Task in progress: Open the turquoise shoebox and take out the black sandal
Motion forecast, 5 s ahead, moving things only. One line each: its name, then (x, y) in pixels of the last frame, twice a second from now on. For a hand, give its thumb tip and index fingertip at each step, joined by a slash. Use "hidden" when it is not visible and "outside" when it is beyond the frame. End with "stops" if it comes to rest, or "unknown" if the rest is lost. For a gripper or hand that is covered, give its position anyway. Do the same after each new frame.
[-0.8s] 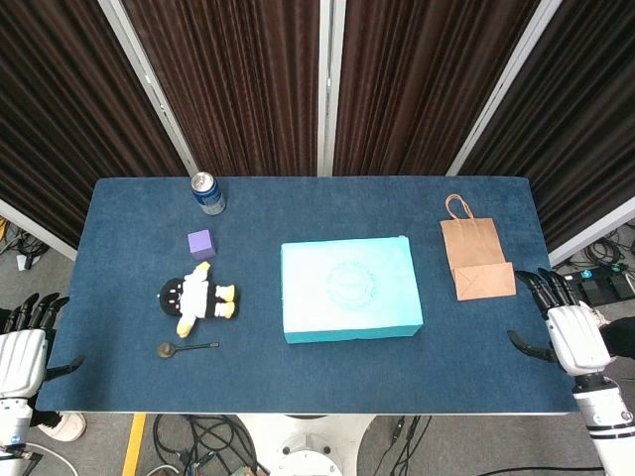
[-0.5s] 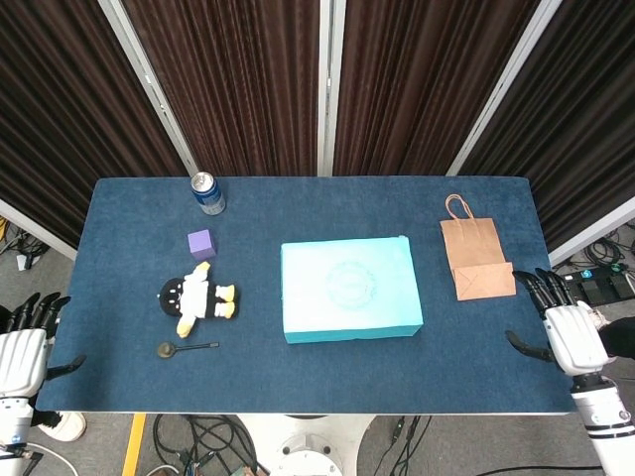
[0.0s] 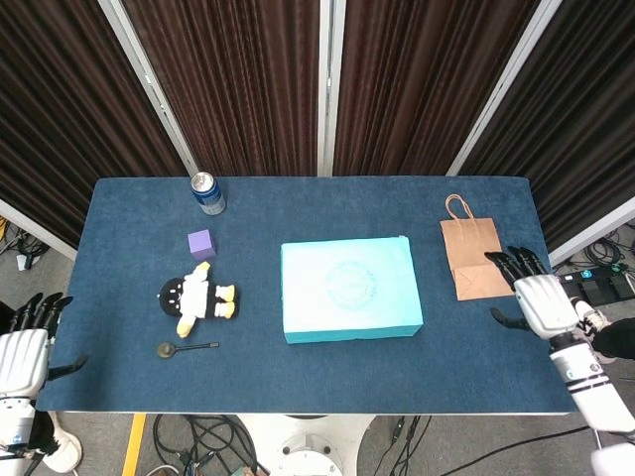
turquoise shoebox: (350, 290) (350, 290) (344, 290) (320, 291) (318, 290) (312, 285) (310, 279) (324, 262) (339, 240) (344, 235) (340, 243)
left robot hand: (88, 356)/(73, 297) (84, 358)/(69, 299) (81, 360)/(65, 300) (79, 362)/(63, 304) (80, 364)/(63, 305) (77, 367)/(60, 307) (80, 366)/(63, 306) (82, 364)/(66, 304) (81, 365)/(66, 305) (83, 364)/(67, 304) (88, 360)/(74, 299)
right robot hand: (490, 308)/(484, 254) (450, 295)/(435, 244) (411, 290)/(387, 244) (385, 313)/(353, 275) (383, 317)/(352, 283) (374, 312)/(351, 289) (374, 302)/(362, 276) (393, 282)/(397, 253) (399, 254)/(419, 225) (425, 258)/(445, 210) (448, 279)/(458, 230)

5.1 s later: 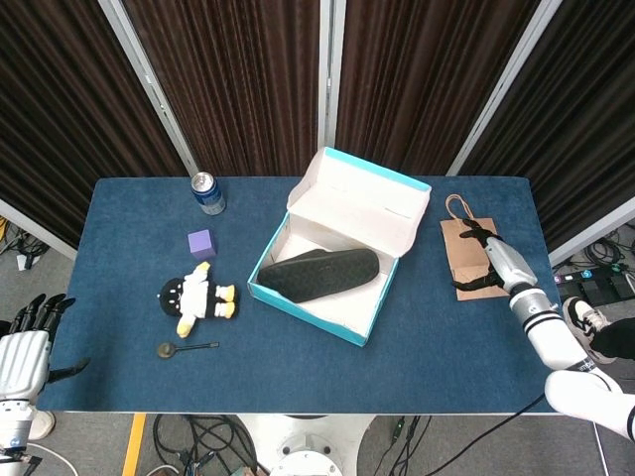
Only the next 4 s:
black sandal: (317, 275) (317, 275) (315, 276) (321, 259) (316, 246) (292, 290) (274, 338) (283, 350) (287, 353)
left robot hand: (89, 359)/(75, 298) (83, 362)/(68, 302) (78, 365)/(61, 307) stops
right robot hand: (451, 283)/(459, 235) (367, 285)/(345, 225) (332, 279)/(313, 242) (328, 270)/(308, 232) (328, 265)/(315, 215) (315, 306)/(302, 251) (292, 352)/(282, 299) (287, 359)/(271, 318) (300, 342)/(275, 293)

